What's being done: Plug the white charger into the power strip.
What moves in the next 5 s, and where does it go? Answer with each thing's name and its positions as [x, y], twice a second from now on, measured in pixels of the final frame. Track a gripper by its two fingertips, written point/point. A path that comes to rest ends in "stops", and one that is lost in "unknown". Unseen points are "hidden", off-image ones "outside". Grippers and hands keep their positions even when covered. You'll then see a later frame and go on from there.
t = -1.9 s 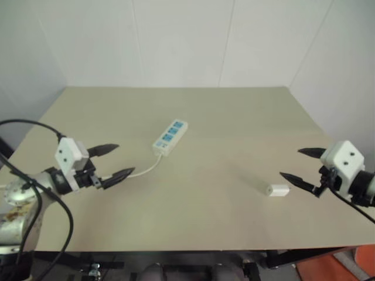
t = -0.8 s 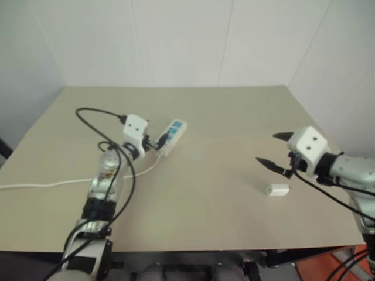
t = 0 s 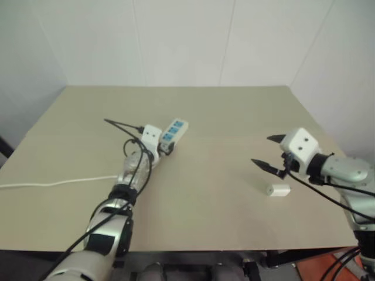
white power strip with blue sockets: [171, 137] [172, 137] [176, 138] [192, 153] [203, 168] [205, 180] [207, 193] [209, 196] stops
left gripper: [153, 136]/[174, 142] [156, 140]/[175, 147] [162, 142]/[179, 148] [176, 151]/[190, 163] [185, 162]/[194, 179] [186, 172]/[193, 192] [187, 182]/[192, 205] [189, 185]/[194, 208] stops
right gripper: [266, 138]/[251, 159] [265, 139]/[250, 160] [264, 140]/[248, 162] [269, 141]/[252, 163] [273, 146]/[259, 169] [279, 154]/[272, 180] [284, 162]/[285, 190] [279, 170]/[281, 195] [274, 178]/[276, 198] [271, 183]/[272, 200] [270, 186]/[271, 197]

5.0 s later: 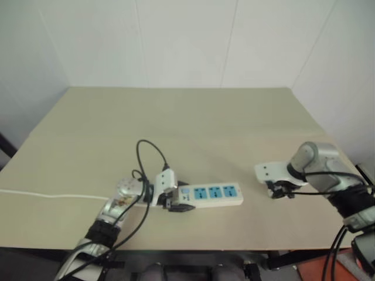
white charger: [278, 191] [241, 149] [215, 166] [195, 177] [191, 174] [191, 176] [191, 178] [192, 179] [195, 180] stops
right gripper: [270, 186]/[271, 197] [237, 144]/[232, 155] [212, 160]/[206, 170] [192, 170]/[186, 180] [188, 168]/[183, 177] [188, 169]/[183, 179] [189, 171]/[183, 180] [189, 172]/[184, 182] [192, 174]/[186, 184] stops

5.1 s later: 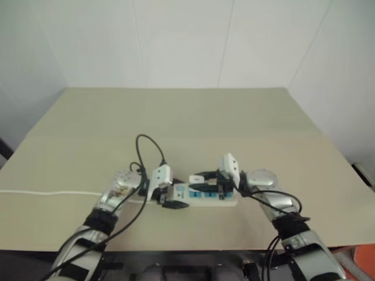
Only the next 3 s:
left gripper: [185, 183]/[189, 205] [182, 183]/[186, 206] [182, 183]/[187, 206] [174, 183]/[177, 206] [163, 182]/[164, 207] [152, 181]/[151, 207] [130, 182]/[134, 209]
right gripper: [193, 176]/[188, 186] [189, 176]/[185, 187] [192, 177]/[186, 189] [205, 173]/[201, 193] [223, 170]/[219, 191] [242, 167]/[238, 190] [271, 176]/[263, 199]

